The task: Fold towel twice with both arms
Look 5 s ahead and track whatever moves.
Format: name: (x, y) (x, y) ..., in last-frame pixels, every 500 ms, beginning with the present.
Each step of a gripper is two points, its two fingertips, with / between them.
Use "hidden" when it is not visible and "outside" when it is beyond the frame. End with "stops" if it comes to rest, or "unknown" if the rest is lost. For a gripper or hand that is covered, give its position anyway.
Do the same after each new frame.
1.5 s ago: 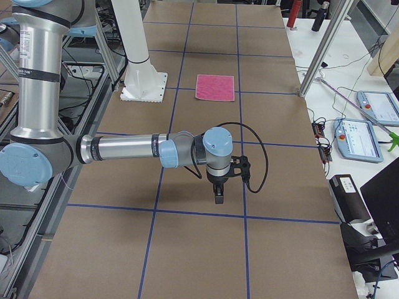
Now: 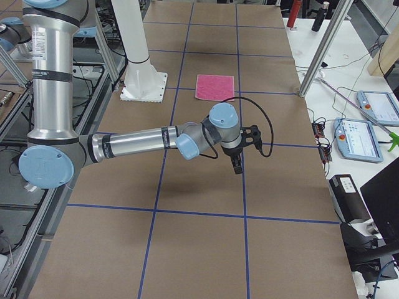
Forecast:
robot's left gripper: outside/(231, 2) (232, 13)/(230, 16) (226, 26)/(227, 28) (219, 43)/(222, 44) (211, 55)/(216, 55) (206, 61)/(212, 60) (205, 62)/(211, 61) stops
robot's right gripper: (235, 152)/(240, 171) (235, 120)/(233, 138) (223, 102)/(217, 117) (215, 92)/(208, 106) (211, 86)/(201, 96) (208, 86)/(198, 96) (205, 89)/(196, 98) (203, 93)/(195, 100) (201, 94)/(195, 99) (199, 95)/(197, 97) (199, 95)/(199, 95)

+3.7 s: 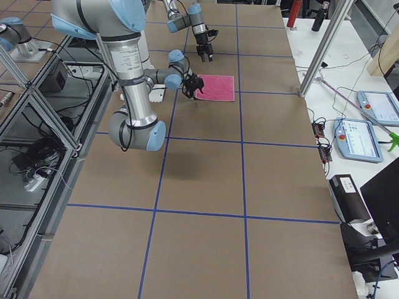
robot's left gripper: (205, 62)/(211, 62) (205, 62)/(211, 62) (205, 62)/(211, 62) (204, 65)/(208, 65) (202, 70)/(205, 71) (202, 73)/(206, 73) (201, 74)/(205, 74) (200, 75)/(204, 75) stops
robot's right gripper: (202, 94)/(195, 100) (201, 94)/(195, 99) (198, 96)/(198, 96) (200, 95)/(200, 95) (202, 94)/(202, 94) (205, 92)/(205, 92) stops

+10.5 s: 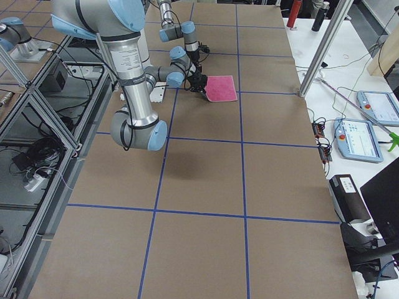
robot's left gripper: (198, 77)/(200, 79) (198, 77)/(200, 79) (197, 77)/(200, 79) (198, 78)/(199, 79) (199, 78)/(199, 78) (199, 75)/(199, 75) (202, 71)/(202, 71) (207, 68)/(207, 69) (212, 69)/(212, 69) (216, 70)/(216, 70) (218, 71)/(218, 71)
robot's right gripper: (205, 93)/(205, 93) (205, 93)/(205, 93) (205, 93)/(205, 93) (205, 93)/(205, 93) (205, 93)/(205, 93) (202, 88)/(202, 88) (199, 86)/(199, 86) (206, 89)/(206, 89) (213, 88)/(213, 88) (217, 89)/(217, 89) (220, 91)/(220, 91)

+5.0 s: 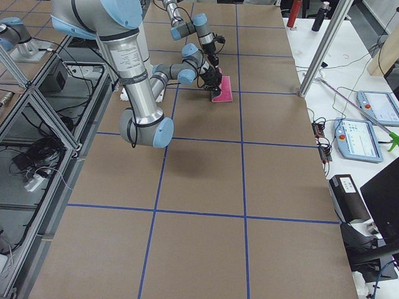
robot's left gripper: (218, 71)/(218, 71) (219, 71)/(219, 71) (220, 73)/(221, 73) (221, 74)/(221, 74) (221, 74)/(222, 74) (225, 71)/(227, 71) (229, 67)/(232, 69) (223, 64)/(228, 67) (216, 64)/(222, 66) (213, 70)/(219, 70) (214, 74)/(221, 74)
robot's right gripper: (220, 91)/(220, 91) (221, 91)/(221, 91) (222, 92)/(222, 92) (224, 91)/(224, 92) (224, 91)/(224, 91) (228, 90)/(226, 92) (231, 84)/(223, 94) (234, 85)/(226, 97) (240, 96)/(236, 108) (245, 108)/(245, 121) (245, 111)/(247, 124)

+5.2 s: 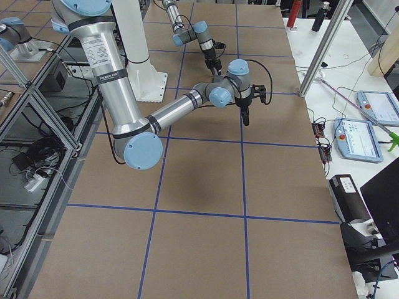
robot's left gripper: (215, 74)/(221, 75) (215, 75)/(220, 75) (215, 75)/(219, 75) (217, 75)/(217, 75) (215, 69)/(215, 69) (214, 69)/(215, 69) (217, 76)/(217, 76) (220, 84)/(220, 84) (221, 86)/(221, 86) (226, 84)/(226, 84) (231, 88)/(231, 88)

